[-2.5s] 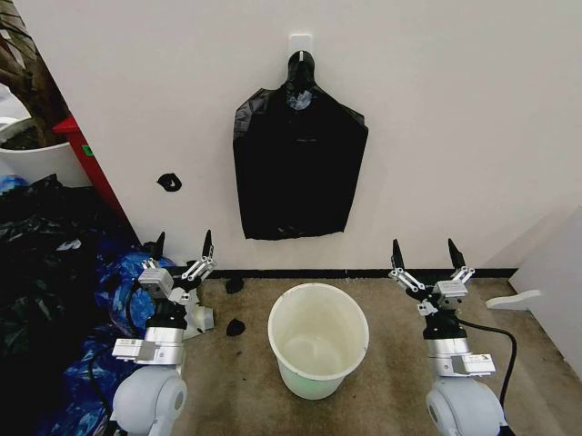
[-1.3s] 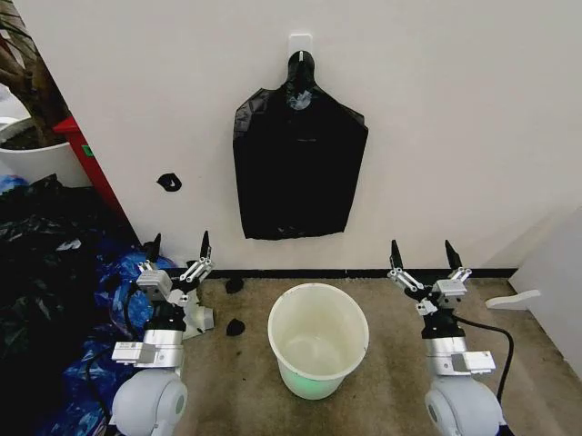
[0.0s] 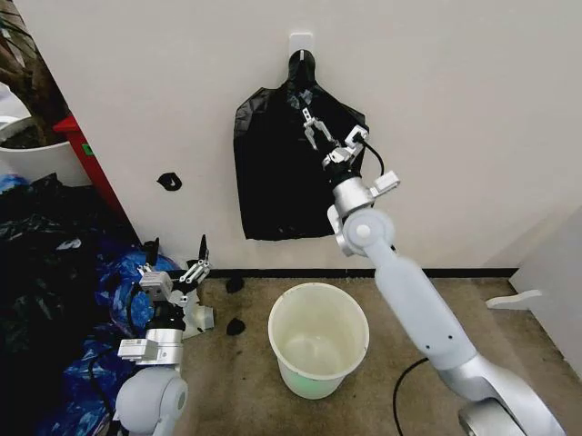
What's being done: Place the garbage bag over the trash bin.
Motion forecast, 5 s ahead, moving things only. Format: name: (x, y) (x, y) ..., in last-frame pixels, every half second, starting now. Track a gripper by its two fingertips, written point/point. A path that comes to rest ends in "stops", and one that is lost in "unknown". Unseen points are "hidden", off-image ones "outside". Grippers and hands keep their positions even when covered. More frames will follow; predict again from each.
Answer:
robot's right gripper: (319, 115)/(304, 97) (307, 98)/(296, 81) (301, 84)/(297, 80) (303, 89)/(303, 89) (300, 181)/(300, 181) (290, 271)/(290, 271) (298, 273)/(296, 275) (333, 240)/(313, 256) (352, 201)/(320, 222) (349, 181)/(325, 200) (357, 179)/(348, 185)

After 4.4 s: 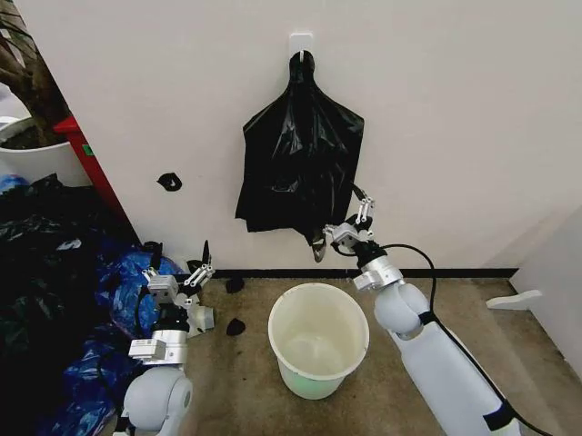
robot's left gripper: (162, 246)/(204, 244) (163, 246)/(205, 244) (160, 243)/(203, 242) (161, 244)/(203, 242) (161, 244)/(203, 242) (162, 244)/(203, 242) (171, 215)/(213, 220) (242, 169)/(277, 203) (266, 165)/(287, 202) (260, 175)/(271, 213) (295, 179)/(299, 220)
robot's right gripper: (349, 183)/(323, 204) (357, 178)/(345, 186) (356, 186)/(355, 186) (344, 196)/(335, 202) (345, 197)/(324, 216) (350, 188)/(341, 194) (338, 182)/(338, 182) (316, 185)/(316, 185) (313, 182)/(313, 182) stops

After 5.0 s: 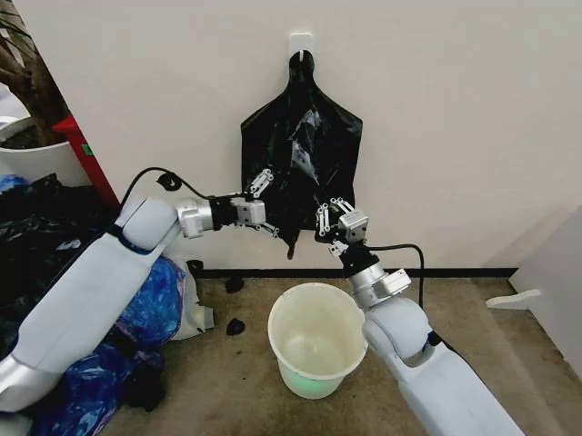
robot's left gripper: (295, 179)/(299, 220) (283, 189)/(281, 214) (270, 203)/(270, 215) (267, 183)/(267, 184) (253, 189)/(254, 191) (258, 165)/(272, 193) (253, 173)/(261, 214) (267, 163)/(264, 201) (272, 183)/(268, 204) (271, 190)/(271, 191) (270, 184)/(270, 184)
robot's right gripper: (314, 181)/(313, 181) (316, 177)/(315, 177) (316, 175)/(316, 175) (316, 179)/(316, 179) (313, 181)/(313, 181) (310, 181)/(310, 181) (306, 181)/(306, 182) (304, 182)/(304, 182) (305, 181)/(305, 181) (306, 180)/(306, 180) (328, 182)/(327, 182)

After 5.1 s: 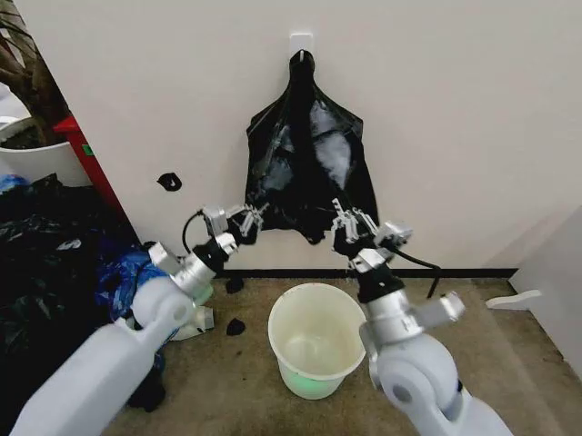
black garbage bag: (308, 171) (310, 186) (313, 218) (313, 252) (310, 266) (313, 270) (322, 296) (322, 313) (324, 323) (322, 339) (318, 346)
robot's left gripper: (273, 190)/(273, 190) (270, 212)/(270, 212) (244, 202)/(244, 203) (259, 190)/(259, 190) (263, 197)/(264, 197) (279, 223)/(279, 223) (288, 255)/(288, 255) (273, 300)/(273, 300) (268, 324)/(268, 324) (266, 347)/(266, 347) (264, 360)/(264, 360)
robot's right gripper: (332, 184)/(332, 184) (354, 215)/(354, 215) (382, 214)/(382, 214) (384, 200)/(384, 200) (381, 206)/(381, 206) (386, 217)/(386, 217) (376, 265)/(376, 265) (372, 334)/(372, 334) (369, 363)/(369, 364) (371, 380)/(370, 380) (373, 389)/(372, 389)

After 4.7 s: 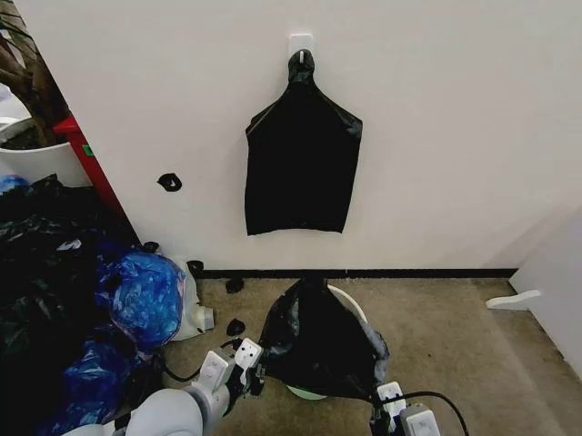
black garbage bag: (322, 345) (316, 347) (310, 349) (308, 350) (308, 351) (308, 352) (308, 352) (308, 352) (308, 327) (309, 307) (310, 309)
white trash bin: (318, 340) (318, 340) (318, 340) (318, 340) (318, 340) (318, 340) (318, 340) (318, 340) (329, 325) (338, 314) (338, 318)
robot's left gripper: (267, 356)/(267, 356) (262, 357)/(262, 357) (247, 344)/(253, 346) (217, 342)/(244, 347) (219, 313)/(258, 316) (216, 285)/(251, 279) (211, 280)/(245, 272) (210, 283)/(245, 275) (211, 286)/(246, 279) stops
robot's right gripper: (372, 391)/(372, 391) (374, 387)/(374, 387) (374, 383)/(362, 387) (400, 401)/(365, 414) (386, 284)/(345, 295) (378, 270)/(346, 278) (354, 292)/(334, 304) (348, 298)/(339, 302) (363, 317)/(361, 316) (379, 314)/(378, 313) (385, 321)/(376, 314)

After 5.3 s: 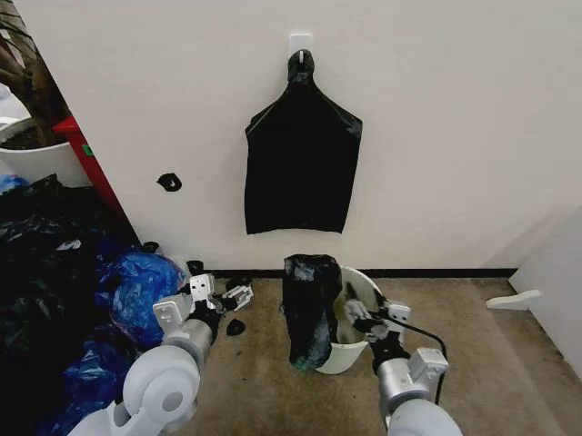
black garbage bag: (310, 309) (310, 309) (312, 309) (315, 309) (319, 309) (323, 309) (324, 309) (324, 304) (303, 289) (298, 285) (298, 290)
white trash bin: (338, 318) (338, 318) (338, 318) (338, 318) (338, 318) (338, 318) (338, 318) (332, 316) (300, 303) (293, 296) (296, 296)
robot's left gripper: (214, 287)/(248, 279) (212, 288)/(247, 280) (214, 288)/(248, 280) (234, 287)/(266, 283) (275, 289)/(306, 287) (285, 291)/(316, 291) (296, 299)/(313, 301) (291, 291)/(293, 291) (262, 276)/(263, 276) (254, 272)/(256, 272) (260, 273)/(261, 273)
robot's right gripper: (369, 289)/(347, 285) (336, 291)/(305, 291) (329, 291)/(315, 291) (341, 297)/(341, 297) (355, 302)/(355, 302) (356, 298)/(356, 297) (356, 296)/(355, 296) (359, 294)/(359, 294) (358, 286)/(358, 286) (349, 277)/(336, 282) (357, 260)/(331, 280)

